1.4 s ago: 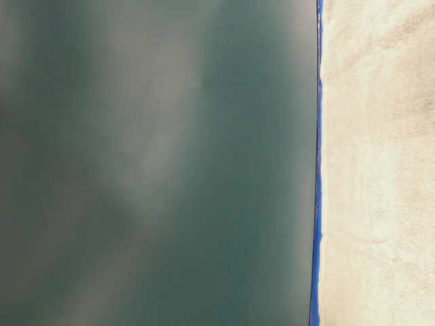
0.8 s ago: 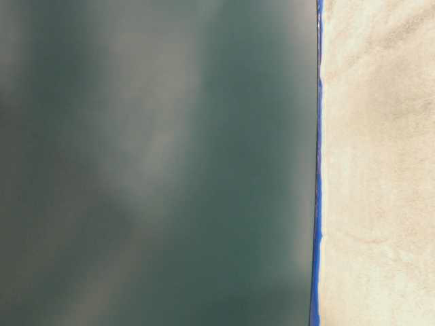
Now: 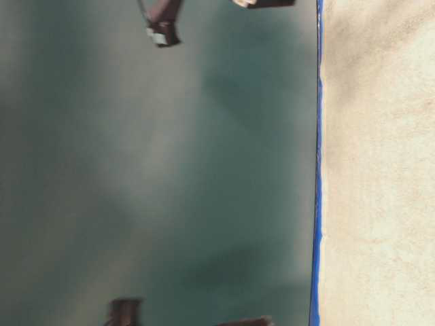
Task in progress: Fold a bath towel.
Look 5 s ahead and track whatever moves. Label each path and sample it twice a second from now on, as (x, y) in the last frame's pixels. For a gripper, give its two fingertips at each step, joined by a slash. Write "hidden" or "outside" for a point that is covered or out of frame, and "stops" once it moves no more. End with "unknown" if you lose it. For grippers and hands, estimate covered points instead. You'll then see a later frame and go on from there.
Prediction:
cream bath towel: (378, 164) (375, 165) (373, 166) (362, 167) (364, 165) (406, 157) (428, 149) hidden hidden hidden hidden
right gripper: (295, 3)/(294, 0) (306, 2)/(306, 0) (318, 1)/(318, 0) (325, 0)/(325, 0) outside outside outside outside outside outside outside
left gripper: (270, 318)/(274, 325) (287, 318)/(289, 324) (304, 318)/(305, 323) (314, 318)/(314, 323) outside outside outside outside outside outside outside

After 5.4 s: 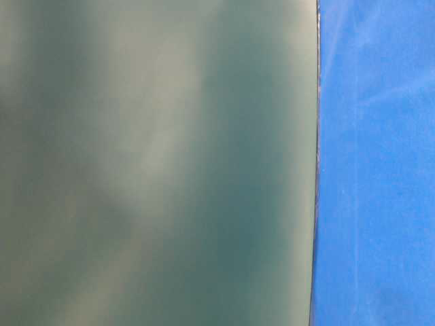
cream bath towel: hidden hidden hidden (340, 163) (283, 166) (281, 165) (291, 162) (302, 160) (343, 147) (379, 136) (385, 139)
right gripper: outside outside outside outside outside outside outside outside outside (281, 91)/(279, 88) (262, 77)/(258, 75)

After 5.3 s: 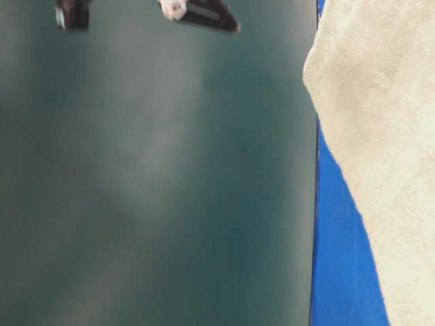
cream bath towel: (385, 139) (385, 139) (385, 139) (384, 140) (384, 140) (385, 145) (390, 160) (401, 173) (395, 173) (390, 173) (390, 173)
right gripper: (239, 28)/(235, 24) outside (342, 0)/(340, 0) (349, 9)/(347, 1) (349, 11)/(348, 6) (356, 47)/(354, 44) (381, 126)/(379, 118) (434, 189)/(434, 179) (411, 190)/(410, 172) (298, 108)/(293, 83) (259, 33)/(262, 11)

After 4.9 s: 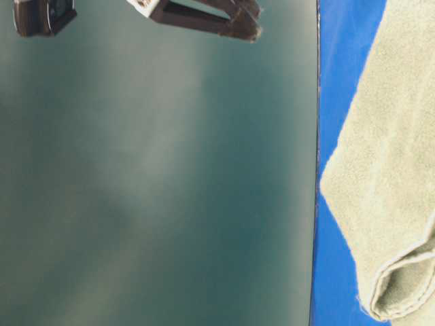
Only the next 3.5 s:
cream bath towel: (390, 173) (390, 173) (390, 173) (390, 173) (377, 180) (377, 178) (378, 175) (380, 174)
right gripper: (258, 37)/(261, 12) (262, 17)/(266, 8) (259, 10)/(262, 4) (255, 4)/(258, 0) outside outside outside outside
left gripper: outside outside outside outside (331, 146)/(304, 134) (349, 129)/(318, 108) (259, 148)/(233, 122) (139, 178)/(121, 148)

